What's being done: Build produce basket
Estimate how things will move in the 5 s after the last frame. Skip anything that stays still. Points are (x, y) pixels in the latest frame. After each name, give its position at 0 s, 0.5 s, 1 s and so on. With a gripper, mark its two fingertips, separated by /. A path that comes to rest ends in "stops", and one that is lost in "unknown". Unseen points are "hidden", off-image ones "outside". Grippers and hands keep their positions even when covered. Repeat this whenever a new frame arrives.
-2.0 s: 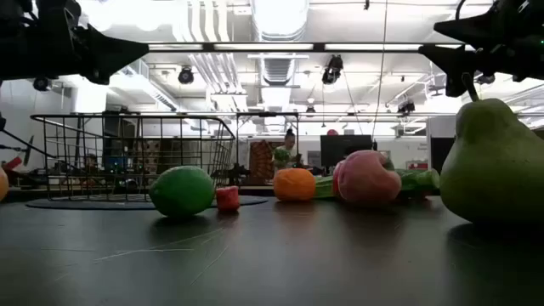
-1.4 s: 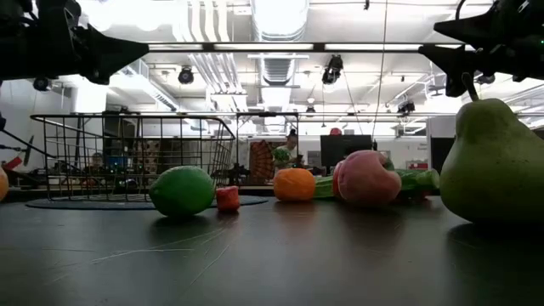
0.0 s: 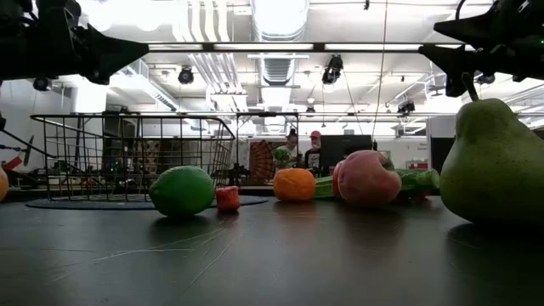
right gripper: (434, 26)/(418, 49) (434, 26)/(418, 49) (434, 25)/(418, 46) (439, 9)/(423, 30) (427, 24)/(419, 43) (442, 0)/(436, 16) (440, 1)/(436, 16) (435, 7)/(432, 22) stops

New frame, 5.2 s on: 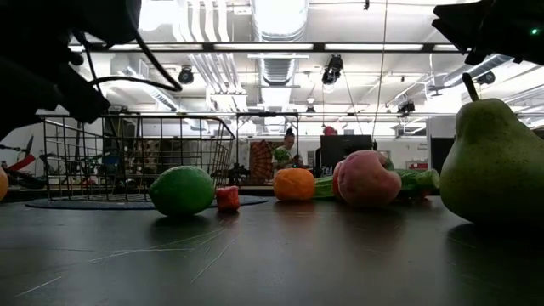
golden-brown bread roll: (1, 184) (2, 183) (41, 118) (101, 39) (108, 81) (115, 122) (121, 150) (124, 155) (123, 163) (122, 183) (122, 183)
left gripper: outside outside outside outside outside outside (126, 152)/(124, 149) (129, 158)/(126, 154) (129, 156)/(129, 153) (130, 150)/(136, 148) (246, 54)/(241, 53)

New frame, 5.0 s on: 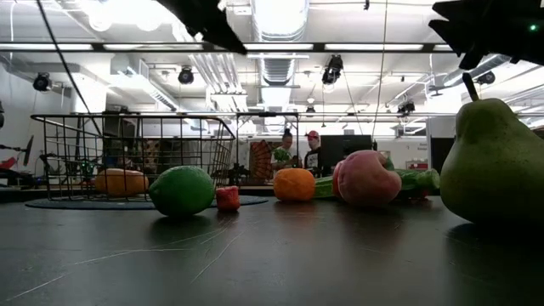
orange mandarin: (294, 184) (294, 184) (294, 184) (294, 184) (294, 184) (294, 183) (293, 182) (260, 127) (220, 59) (192, 103) (179, 137)
left gripper: (246, 54)/(241, 53) (235, 9)/(228, 18) (227, 1)/(218, 11) (224, 0)/(217, 10) (216, 0)/(212, 6) (210, 0)/(207, 6) (205, 0)/(202, 4) outside outside outside outside
right gripper: (432, 7)/(428, 23) (413, 0)/(408, 4) (350, 34)/(354, 47) (305, 71)/(311, 80) (284, 120)/(292, 122) (290, 173)/(295, 172) (290, 183)/(295, 181) (257, 122)/(266, 127) (216, 47)/(230, 61) (184, 95)/(199, 101) (170, 132)/(187, 133)

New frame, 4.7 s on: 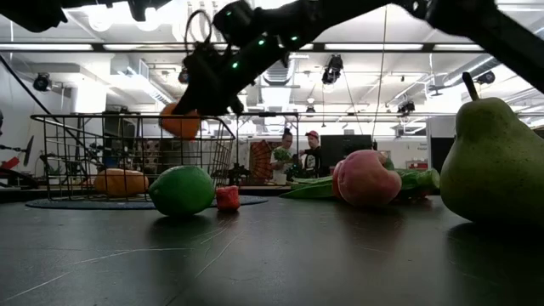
orange mandarin: (180, 121) (178, 147) (170, 175) (164, 175) (164, 175) (164, 175) (164, 175) (164, 175) (164, 175) (156, 175) (143, 176)
left gripper: outside outside outside outside outside (220, 45)/(217, 50) (170, 120)/(174, 116) (168, 141)/(171, 141) (166, 155)/(168, 156) (155, 157)/(158, 158) (139, 153)/(143, 154)
right gripper: (171, 114)/(187, 117) (170, 144)/(187, 143) (173, 146)/(190, 147) (179, 119)/(197, 122) (247, 89)/(255, 88) (309, 59)/(309, 58) (338, 41)/(340, 44) (340, 49)/(343, 53) (341, 54)/(344, 59) stops

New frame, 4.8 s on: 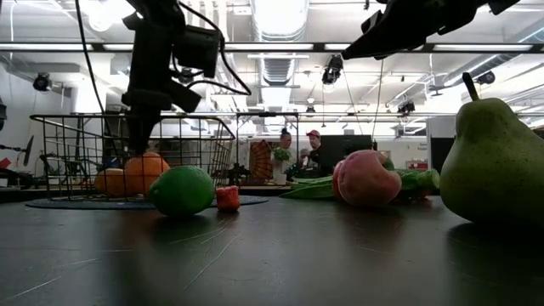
orange mandarin: (146, 174) (137, 179) (132, 181) stops
long green leafy vegetable: (361, 184) (361, 184) (361, 184) (361, 184) (361, 184) (361, 184) (361, 184) (360, 183) (355, 159) (346, 101) (334, 60)
left gripper: (139, 157)/(144, 158) (137, 147)/(141, 147) (165, 110)/(166, 112) (236, 35)/(231, 39) (256, 8)/(251, 12) outside outside outside outside outside outside
right gripper: (341, 54)/(344, 59) (340, 53)/(344, 58) (339, 57)/(342, 60) (337, 67)/(339, 69) (336, 98)/(329, 95) (337, 137)/(325, 132) (338, 172)/(326, 168) (335, 185)/(326, 181) (330, 160)/(327, 156) (323, 92)/(328, 89) (319, 37)/(328, 39)

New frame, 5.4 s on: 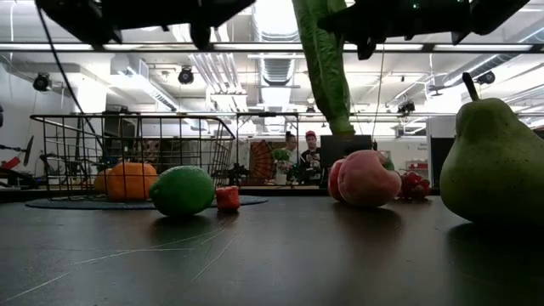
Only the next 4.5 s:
long green leafy vegetable: (325, 53) (326, 52) (322, 51) (318, 50) (286, 45) (233, 50) (223, 84) (225, 103) stops
left gripper: (264, 0)/(257, 1) (309, 11)/(300, 40) (312, 20)/(304, 40) (314, 29)/(308, 39) (286, 34)/(280, 38) (236, 42)/(230, 42) (234, 71)/(228, 71) (241, 90)/(239, 83) (240, 94)/(243, 73) (239, 98)/(247, 64)
right gripper: (317, 23)/(327, 31) (316, 25)/(327, 32) (320, 17)/(332, 30) (324, 8)/(336, 27) (340, 5)/(346, 25) (355, 21)/(356, 37) (351, 45)/(352, 58) (347, 55)/(349, 68) stops

